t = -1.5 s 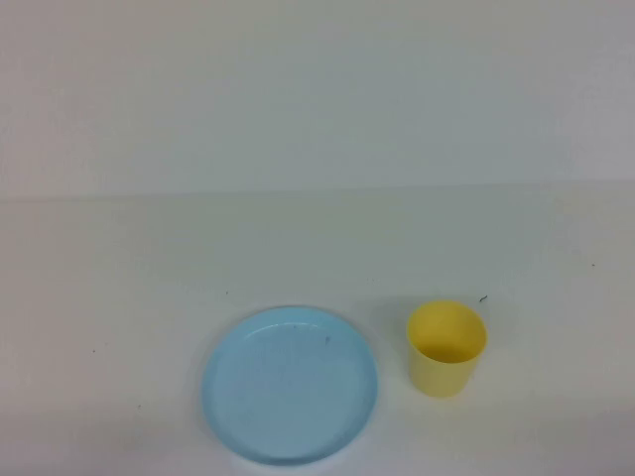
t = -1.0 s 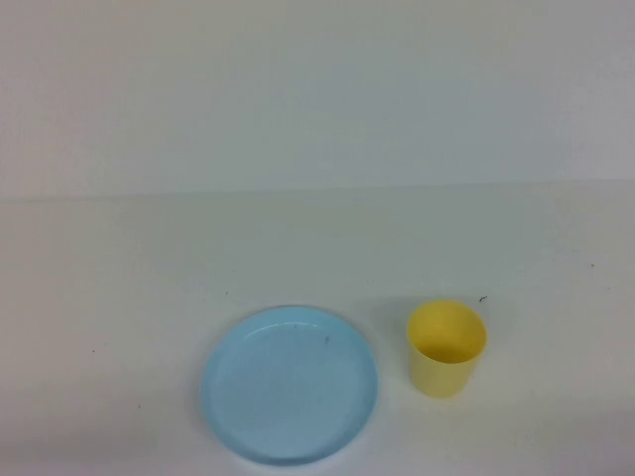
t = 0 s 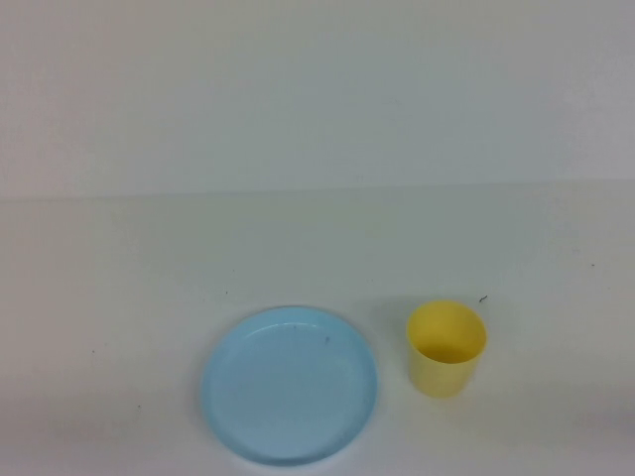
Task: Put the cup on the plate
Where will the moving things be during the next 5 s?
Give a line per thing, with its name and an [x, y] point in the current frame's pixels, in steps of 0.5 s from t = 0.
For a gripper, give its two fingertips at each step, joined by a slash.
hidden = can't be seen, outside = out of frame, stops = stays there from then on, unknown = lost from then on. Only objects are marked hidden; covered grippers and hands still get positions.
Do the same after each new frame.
light blue plate: [290, 385] [290, 385] [290, 385] [290, 385] [290, 385] [290, 385] [290, 387] [302, 392] [336, 395] stops
yellow cup: [446, 348] [446, 348] [446, 348] [446, 348] [446, 348] [446, 348] [446, 348] [448, 348] [458, 348] stops
robot's left gripper: outside outside outside [159, 366]/[189, 380] [154, 350]/[171, 352] [181, 347]/[200, 354] [196, 357]/[228, 368] [238, 367]/[239, 367] [268, 355]/[276, 357] [241, 326]/[242, 327] [165, 253]/[165, 253]
robot's right gripper: outside outside outside outside outside outside outside outside outside outside [522, 315]/[553, 301]

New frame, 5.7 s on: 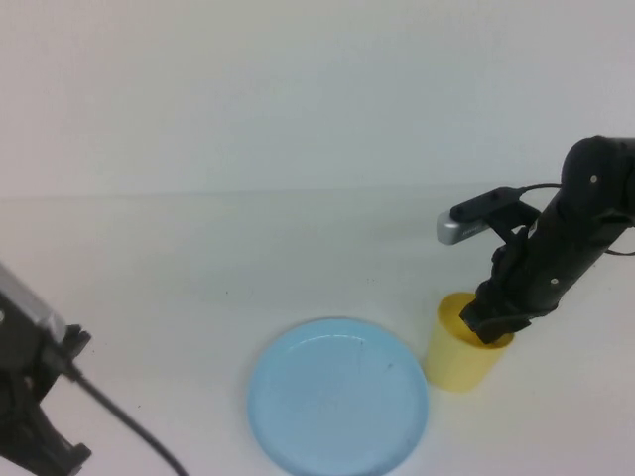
yellow cup: [467, 341] [408, 296] [377, 332] [345, 369] stops
robot's left gripper: [77, 329]/[77, 330] [38, 301]/[38, 301] [37, 306]/[37, 306] [37, 305]/[37, 306] [22, 298]/[23, 298] outside outside outside outside outside outside
robot's right gripper: [480, 336]/[492, 328] [423, 281]/[425, 280] [360, 358]/[362, 356] [352, 358]/[361, 346] [357, 303]/[388, 275] [437, 221]/[440, 218] [491, 310]/[492, 310] [483, 326]/[484, 326] outside outside outside

